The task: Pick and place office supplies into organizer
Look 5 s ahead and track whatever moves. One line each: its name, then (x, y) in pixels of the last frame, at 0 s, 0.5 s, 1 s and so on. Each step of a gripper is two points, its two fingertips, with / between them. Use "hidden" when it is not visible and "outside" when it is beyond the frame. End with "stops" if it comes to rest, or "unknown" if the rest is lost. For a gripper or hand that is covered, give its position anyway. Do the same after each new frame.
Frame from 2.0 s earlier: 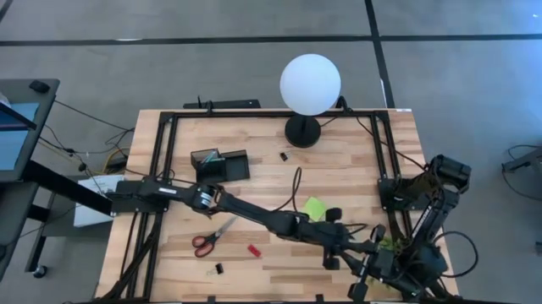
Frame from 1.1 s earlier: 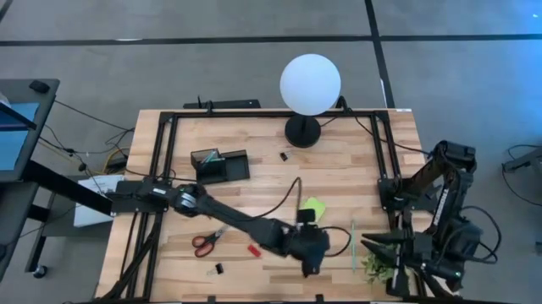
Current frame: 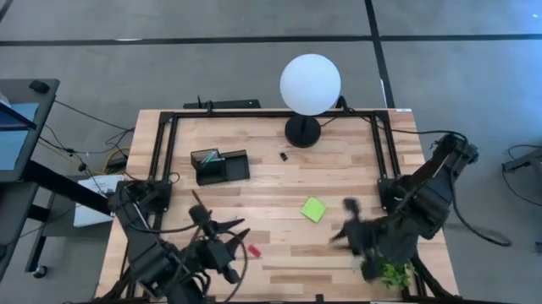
mint green pencil: (353, 246) (353, 246) (351, 246) (342, 246) (322, 253) (301, 260) (288, 261) (287, 262) (287, 268) (289, 275) (295, 267)
robot's left gripper: (244, 219)/(249, 228) (242, 230)/(247, 238) (242, 235)/(245, 243) (239, 240)/(243, 248) (241, 239)/(245, 247) (239, 242)/(242, 251) stops
robot's right gripper: (329, 247)/(328, 242) (356, 215)/(358, 213) (364, 229)/(365, 229) (352, 239)/(352, 238) (318, 228)/(319, 227) (301, 274)/(301, 273) (285, 268)/(290, 261) (286, 270)/(291, 263) (295, 290)/(299, 283) (302, 297)/(305, 291) (302, 272)/(305, 266)

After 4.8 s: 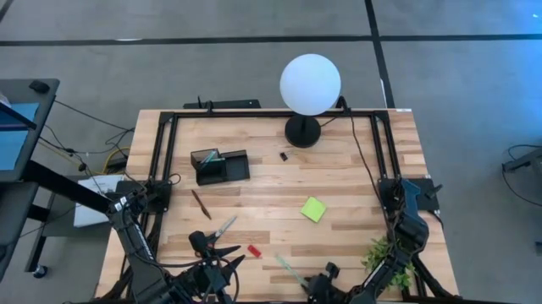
mint green pencil: (292, 273) (300, 257) (304, 255) (304, 255) (302, 255) (301, 257) (299, 259) stops
robot's left gripper: (240, 246)/(243, 254) (240, 246)/(243, 254) (240, 247)/(243, 255) (239, 247)/(243, 255) (239, 247)/(243, 255) (244, 238)/(247, 245) (287, 237)/(286, 244) (299, 250)/(296, 257) (299, 249)/(295, 259) (301, 249)/(298, 258) (299, 257)/(299, 258)
robot's right gripper: (305, 282)/(308, 276) (303, 256)/(307, 251) (318, 271)/(322, 266) (319, 272)/(322, 266) (317, 267)/(318, 265) (316, 267)/(316, 267) (316, 268)/(316, 267) (310, 266)/(310, 265) stops

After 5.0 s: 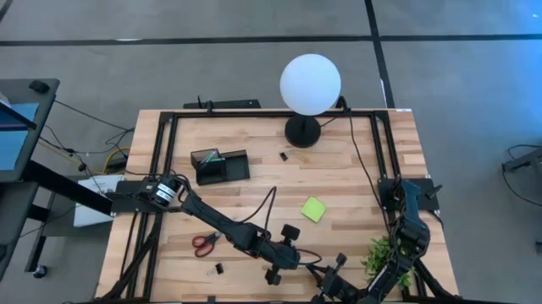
mint green pencil: (297, 261) hidden hidden hidden (191, 129) (198, 142) (209, 139) (217, 132) (209, 134) stops
robot's left gripper: (299, 257)/(299, 258) (295, 244)/(295, 245) (262, 198)/(263, 199) (214, 166)/(215, 166) (206, 141)/(207, 142) (201, 146)/(201, 147) (209, 137)/(210, 137) (219, 127)/(219, 127) (210, 131)/(210, 132) stops
robot's right gripper: (307, 264)/(307, 264) (311, 275)/(312, 272) (315, 290)/(315, 288) (312, 289)/(312, 287) (311, 288)/(312, 287) (308, 284)/(309, 282) (298, 270)/(298, 269) (298, 265)/(299, 265) stops

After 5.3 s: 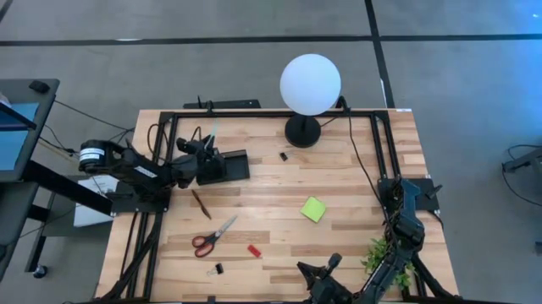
robot's left gripper: (212, 136)/(214, 137) (213, 135)/(214, 136) (215, 136)/(216, 136) (217, 137)/(217, 137) (216, 137)/(216, 137) (218, 138)/(218, 139) (214, 135)/(215, 135) (213, 139)/(213, 139) (216, 141)/(216, 142) (218, 144)/(218, 144) (219, 144)/(220, 144)
robot's right gripper: (298, 264)/(299, 263) (297, 262)/(297, 261) (295, 259)/(295, 258) (296, 219)/(296, 219) (303, 153)/(303, 153) (229, 187)/(229, 187) (218, 150)/(218, 150) (224, 141)/(224, 141) (226, 136)/(226, 134) (225, 133)/(228, 123) (218, 136)/(221, 127)

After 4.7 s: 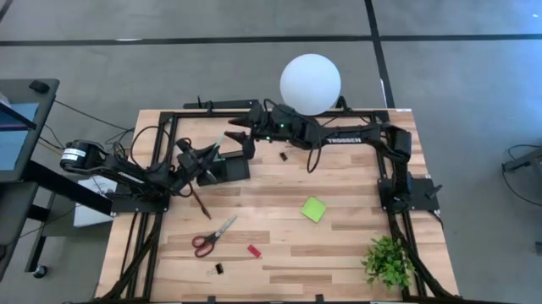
mint green pencil: (215, 147) (213, 147) (213, 146) (213, 147) (210, 149) (207, 151) (204, 153) (203, 150) (202, 143) (202, 144) (203, 149)
robot's left gripper: (219, 144)/(219, 145) (218, 143)/(219, 143) (218, 142)/(218, 143) (216, 140)/(218, 142) (215, 139)/(218, 141) (215, 139)/(218, 140) (209, 138)/(212, 140) (208, 136)/(210, 137) (203, 130)/(211, 134) (203, 128)/(212, 132) (191, 124)/(200, 128)
robot's right gripper: (225, 133)/(228, 122) (214, 133)/(217, 125) (214, 131)/(214, 131) (214, 132)/(214, 131) (211, 138)/(211, 137) (205, 143)/(205, 142) (205, 136)/(206, 136) (206, 132)/(206, 132) (209, 125)/(209, 124) (208, 126)/(209, 126) (208, 133)/(208, 132)

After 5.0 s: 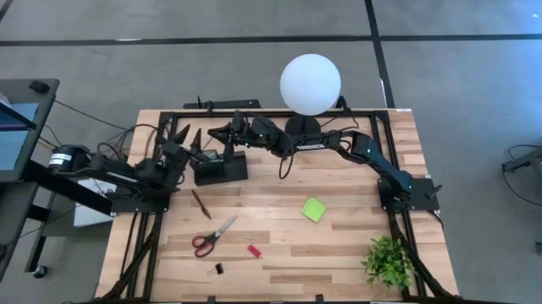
robot's left gripper: (191, 124)/(200, 128) (179, 122)/(189, 125) (178, 122)/(188, 125) (178, 125)/(189, 128) (201, 154)/(209, 160) (205, 166)/(211, 172) (206, 167)/(211, 173) (206, 166)/(211, 173) (206, 166)/(212, 173) (207, 167)/(212, 174) (207, 177)/(211, 185)
robot's right gripper: (208, 133)/(208, 132) (206, 137)/(206, 137) (208, 145)/(209, 142) (212, 147)/(213, 143) (238, 203)/(237, 198) (225, 222)/(224, 218) (206, 210)/(206, 204) (201, 206)/(204, 195) (200, 214)/(202, 204) (203, 219)/(205, 209) (226, 207)/(227, 198)

